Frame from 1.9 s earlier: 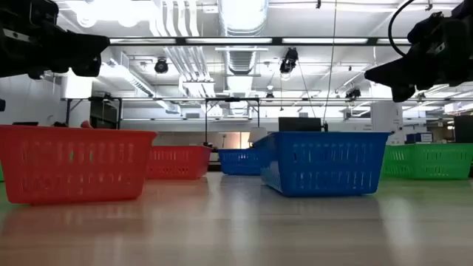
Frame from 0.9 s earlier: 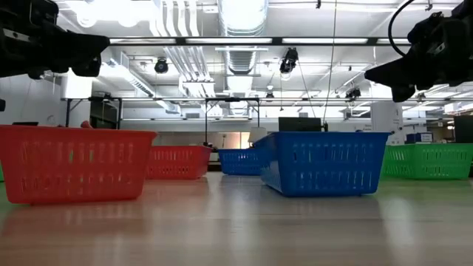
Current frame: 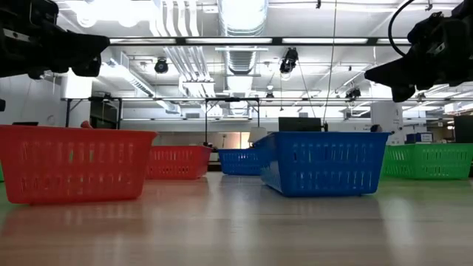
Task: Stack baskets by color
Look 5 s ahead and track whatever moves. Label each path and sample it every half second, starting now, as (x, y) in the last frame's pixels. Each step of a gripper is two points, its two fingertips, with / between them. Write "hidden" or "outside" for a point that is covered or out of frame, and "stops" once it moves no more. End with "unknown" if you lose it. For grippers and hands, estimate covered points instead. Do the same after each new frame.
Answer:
robot's left gripper: (107, 48)/(107, 48) (107, 48)/(107, 48) outside outside (140, 41)/(140, 41) (181, 64)/(181, 64) (184, 103)/(184, 103) (164, 94)/(164, 94) (203, 110)/(203, 110) (207, 118)/(212, 114) (203, 137)/(220, 130)
robot's right gripper: (365, 88)/(365, 89) (364, 84)/(364, 84) (364, 83)/(364, 84) (363, 81)/(363, 82) (355, 36)/(355, 36) (344, 25)/(344, 25) (342, 32)/(342, 33) (342, 38)/(342, 39) (342, 39)/(342, 39) (343, 47)/(342, 47) (342, 51)/(342, 51)

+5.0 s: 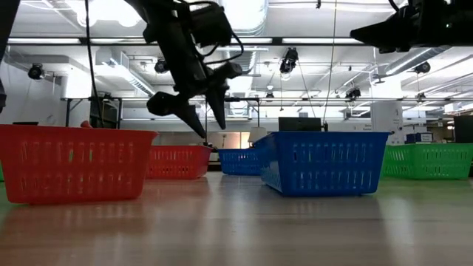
red plastic basket: (174, 162) (173, 162) (173, 154) (174, 146) (191, 82) (148, 44) (110, 48) (90, 59) (84, 74) (82, 84) (82, 93)
robot's left gripper: (203, 137)/(220, 130) (195, 152)/(207, 150) (198, 158)/(202, 158) (196, 136)/(196, 136) (214, 60)/(214, 60) outside (123, 36)/(123, 36) (99, 36)/(99, 36) (97, 56)/(97, 56) (97, 67)/(97, 67) (97, 72)/(97, 72)
robot's right gripper: (342, 51)/(342, 51) (342, 54)/(342, 54) (342, 54)/(342, 54) (342, 56)/(342, 56) (342, 57)/(342, 57) (341, 56)/(341, 56) (342, 59)/(341, 59) stops

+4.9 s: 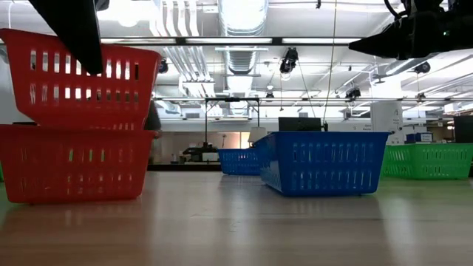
red plastic basket: (82, 87) (81, 115) (76, 154) stops
robot's left gripper: (96, 72)/(96, 72) (96, 99)/(95, 99) (97, 84)/(94, 78) (199, 49)/(201, 43) (222, 87)/(222, 86) (224, 74)/(223, 75) (224, 34)/(224, 35) (197, 17)/(196, 18) (189, 21)/(189, 21) (181, 5)/(181, 4) outside
robot's right gripper: (342, 62)/(342, 62) (342, 62)/(342, 62) (342, 62)/(342, 62) (342, 67)/(342, 67) (341, 67)/(341, 67) (336, 29)/(336, 30) (307, 37)/(307, 38) (323, 50)/(324, 51) (318, 32)/(321, 37) (304, 40)/(324, 56) (254, 107)/(275, 113)

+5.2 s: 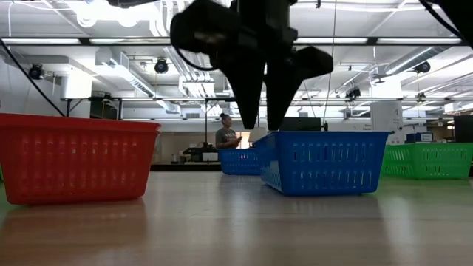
blue plastic basket: (322, 163) (311, 163) (293, 147) (274, 112) (255, 119) (250, 123) (255, 134) (254, 140) (254, 158) stops
robot's left gripper: outside outside outside outside outside outside outside outside outside (182, 0)/outside (204, 44)/(205, 43)
robot's right gripper: (254, 128)/(274, 130) (257, 149)/(268, 149) (267, 138)/(267, 138) (269, 98)/(269, 98) (261, 107)/(261, 107) (251, 114)/(251, 114) (254, 124)/(254, 124) (253, 128)/(253, 128) (253, 133)/(256, 132) (240, 97)/(242, 97) (260, 89)/(260, 89)

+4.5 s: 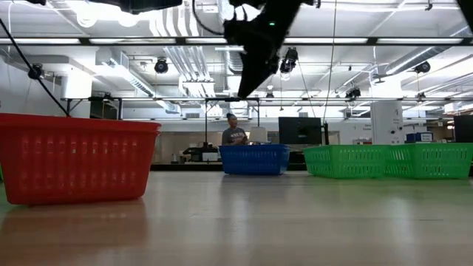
green plastic basket: (53, 163) (53, 163) (53, 163) (53, 163) (53, 163) (53, 163) hidden (127, 124) (220, 4) (236, 0) (249, 1)
robot's left gripper: (182, 0)/outside (204, 44)/(205, 43) (203, 68)/(205, 67) (166, 108)/(169, 107) (105, 133)/(112, 134) (74, 139)/(86, 144) (81, 158)/(83, 158) (128, 113)/(128, 113) outside outside outside
robot's right gripper: (240, 97)/(242, 97) (260, 89)/(260, 89) (290, 50)/(289, 50) (299, 50)/(299, 50) (304, 64)/(303, 64) (305, 68)/(305, 68) (305, 68)/(305, 68) (306, 63)/(305, 64) (317, 5)/(305, 15) outside outside

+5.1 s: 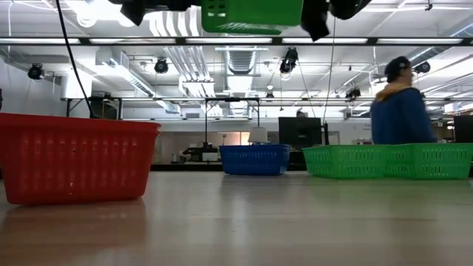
green plastic basket: (251, 1) (253, 1) (254, 0) (255, 0) (272, 41) (351, 88) (405, 97) (410, 118) (417, 137) (422, 149) (424, 152)
robot's left gripper: outside outside outside (230, 12)/(212, 7) (218, 46)/(211, 47) (220, 37)/(220, 43) (212, 45)/(214, 51) (210, 52)/(211, 59) stops
robot's right gripper: outside outside outside outside (291, 27)/(291, 27) (330, 78)/(330, 78) (368, 98)/(368, 98) (376, 122)/(376, 122) (378, 135)/(378, 135) (373, 135)/(384, 131) (358, 112)/(372, 111)

